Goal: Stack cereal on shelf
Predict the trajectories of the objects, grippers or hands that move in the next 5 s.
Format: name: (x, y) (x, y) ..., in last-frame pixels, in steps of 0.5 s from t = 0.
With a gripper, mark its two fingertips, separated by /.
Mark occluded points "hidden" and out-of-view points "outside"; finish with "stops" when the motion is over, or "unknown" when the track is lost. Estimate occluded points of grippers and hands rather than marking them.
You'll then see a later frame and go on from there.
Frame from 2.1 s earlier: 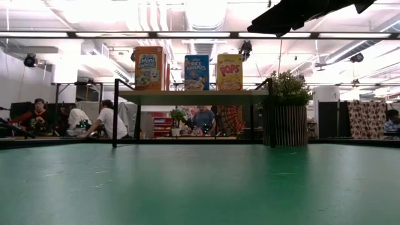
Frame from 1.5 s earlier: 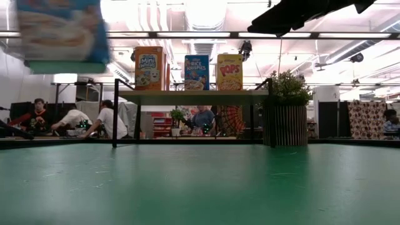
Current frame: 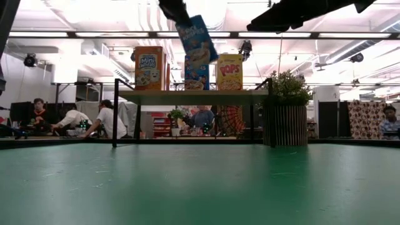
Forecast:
blue Rice Krispies cereal box: (196, 43) (196, 53) (196, 63) (198, 65) (202, 69) (202, 69) (202, 69) (202, 69) (200, 69) (198, 69) (197, 69)
robot's left gripper: (190, 27)/(189, 23) (190, 43)/(189, 41) (191, 48)/(190, 46) (192, 51)/(192, 48) (194, 48)/(194, 45) (184, 23)/(183, 18) (174, 12)/(172, 9) (159, 24)/(158, 22) (142, 30)/(142, 26) stops
robot's right gripper: (252, 24)/(247, 28) (252, 24)/(247, 28) (252, 24)/(248, 29) (252, 25)/(248, 29) (252, 25)/(248, 29) (250, 23)/(247, 30) (245, 43)/(245, 43) (229, 49)/(229, 49) (217, 59)/(217, 59) (214, 61)/(214, 61) (212, 61)/(212, 61)

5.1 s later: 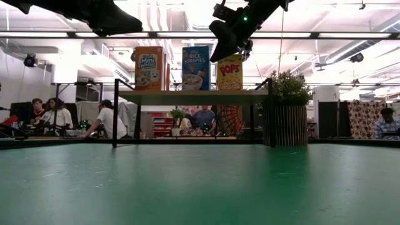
robot's left gripper: (141, 28)/(140, 24) (141, 28)/(140, 24) (141, 28)/(141, 24) (141, 29)/(141, 25) (143, 31)/(142, 27) (144, 28)/(143, 24) (145, 25)/(144, 18) (154, 9)/outside outside stops
robot's right gripper: (212, 61)/(212, 61) (210, 58)/(210, 58) (216, 57)/(216, 57) (203, 54)/(203, 54) (205, 55)/(205, 55) (204, 54)/(204, 54) (223, 28)/(223, 28) outside outside outside outside

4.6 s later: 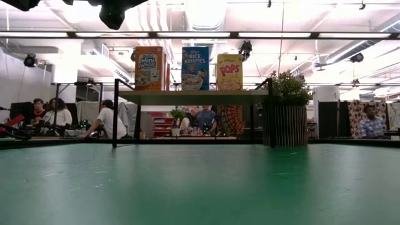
yellow Pops cereal box: hidden hidden hidden hidden (236, 39) (239, 46) (240, 52) (239, 56) (239, 60) (236, 63) (231, 65)
robot's right gripper: outside outside outside (367, 11)/(363, 18) (244, 12)/(245, 16) (238, 30)/(239, 31) (238, 38)/(237, 38) (236, 41)/(235, 41) (238, 47)/(237, 47) (234, 46)/(233, 46) (234, 46)/(234, 46)

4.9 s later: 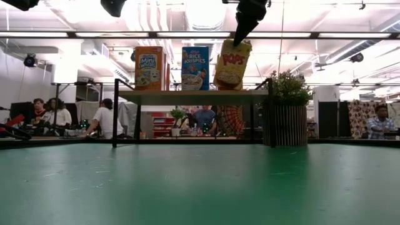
yellow Pops cereal box: (233, 65) (227, 67) (224, 67) (225, 68) (229, 68) stops
robot's right gripper: (234, 46)/(234, 46) (233, 46)/(233, 45) (221, 35)/(223, 37) (217, 43)/(217, 43) (228, 46)/(228, 46) (235, 40)/(235, 40) (235, 63)/(235, 63) (235, 75)/(235, 75) (231, 82)/(231, 82) stops

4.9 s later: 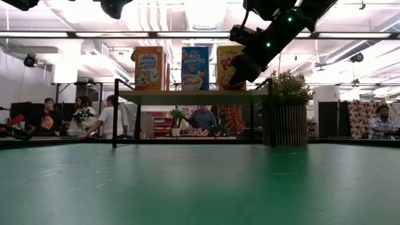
robot's left gripper: outside outside outside outside outside (97, 0)/outside (83, 7)/outside (84, 11)/(74, 3) (94, 37)/(94, 32) stops
robot's right gripper: (231, 84)/(231, 84) (231, 84)/(231, 84) (229, 84)/(229, 84) (226, 77)/(226, 77) (237, 60)/(237, 60) (269, 46)/(269, 46) (292, 42)/(292, 42) (307, 39)/(307, 39) (312, 31)/(312, 31) (311, 34)/(311, 34) (311, 34)/(311, 34)

